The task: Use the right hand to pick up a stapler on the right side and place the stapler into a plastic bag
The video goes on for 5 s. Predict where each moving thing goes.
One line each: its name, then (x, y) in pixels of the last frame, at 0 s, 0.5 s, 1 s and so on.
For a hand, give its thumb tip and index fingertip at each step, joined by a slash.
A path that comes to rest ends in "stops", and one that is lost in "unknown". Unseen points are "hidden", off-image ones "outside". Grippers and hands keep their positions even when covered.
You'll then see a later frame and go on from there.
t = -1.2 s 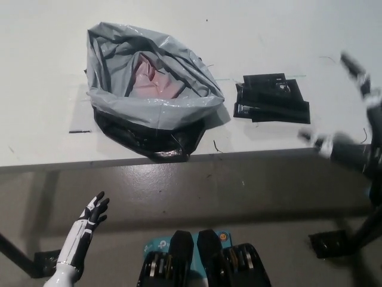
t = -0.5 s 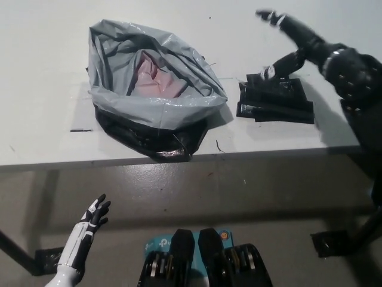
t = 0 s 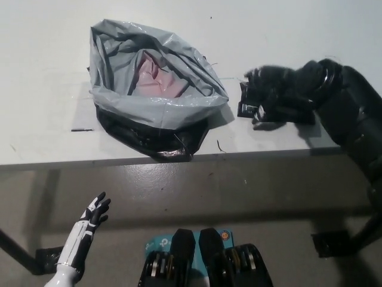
black stapler: (275, 106) (275, 106) (276, 101) (291, 100) (278, 93) (248, 69) (185, 4) (156, 26) (160, 72) (177, 85) (185, 86)
left robot hand: (109, 200)/(104, 193) (109, 198)/(105, 191) (110, 196)/(106, 185) (109, 197)/(107, 184) (110, 198)/(107, 185) (111, 199)/(109, 186) (116, 201)/(114, 188) (124, 203)/(123, 190) (133, 208)/(130, 191) (139, 217)/(133, 190) (141, 212)/(136, 187)
right robot hand: (254, 121)/(247, 75) (267, 122)/(263, 87) (265, 107)/(273, 78) (276, 88)/(289, 77) (275, 75)/(284, 65) (271, 66)/(275, 53) outside outside (140, 62)/(146, 31) (149, 64)/(140, 9) (141, 16)/(161, 0)

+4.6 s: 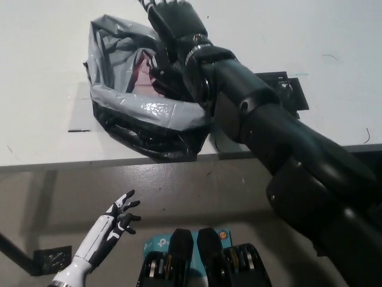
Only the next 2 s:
left robot hand: (140, 218)/(134, 191) (141, 210)/(137, 186) (135, 210)/(137, 187) (130, 202)/(132, 180) (125, 196)/(128, 175)
right robot hand: (149, 60)/(138, 0) (138, 5)/(167, 0) (193, 4)/(236, 0) (232, 122)/(266, 82) (263, 216)/(290, 148)

